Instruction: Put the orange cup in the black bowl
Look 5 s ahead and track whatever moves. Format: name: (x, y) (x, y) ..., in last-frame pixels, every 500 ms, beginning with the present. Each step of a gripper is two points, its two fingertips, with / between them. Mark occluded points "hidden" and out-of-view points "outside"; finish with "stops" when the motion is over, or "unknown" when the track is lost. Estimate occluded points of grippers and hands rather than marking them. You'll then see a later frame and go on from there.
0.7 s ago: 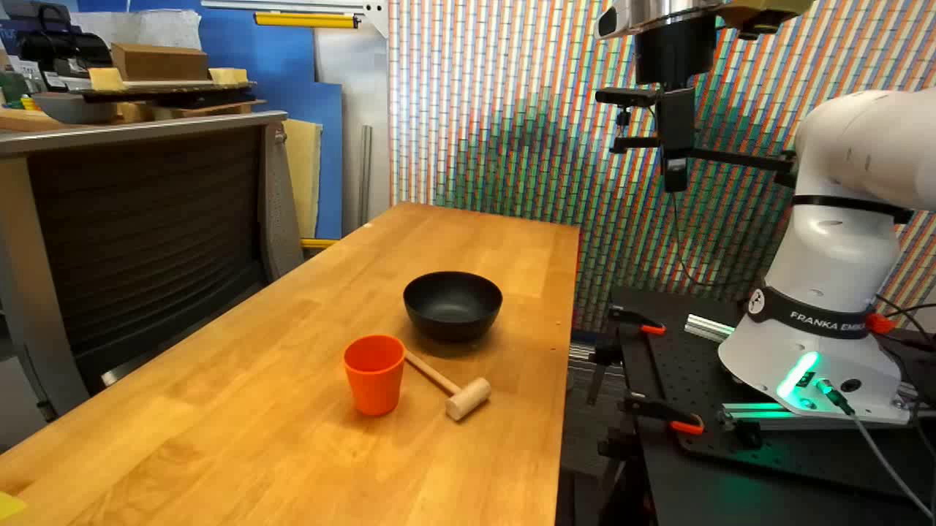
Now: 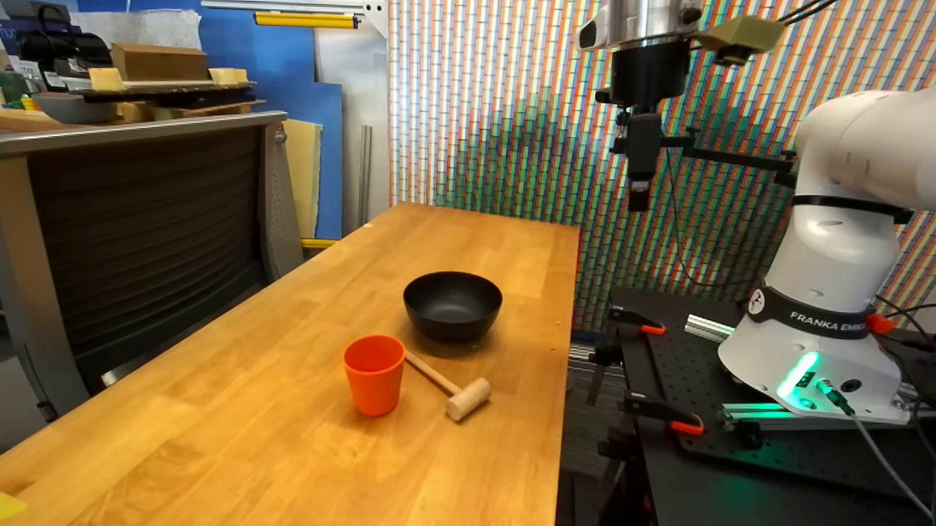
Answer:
orange cup: (374, 374) (367, 373) (359, 373) (356, 374) (363, 373) (389, 370) (416, 312) (441, 238) (472, 287) (462, 307) (459, 308)
gripper: (636, 190)/(636, 210) (542, 260)/(531, 297) (461, 294)/(444, 342) (372, 333)/(347, 390) (357, 347)/(330, 406) (393, 351)/(372, 397) (405, 280)/(376, 319) (451, 222)/(418, 248) (486, 284)/(454, 306) (475, 296)/(435, 318) (475, 288)/(435, 312)

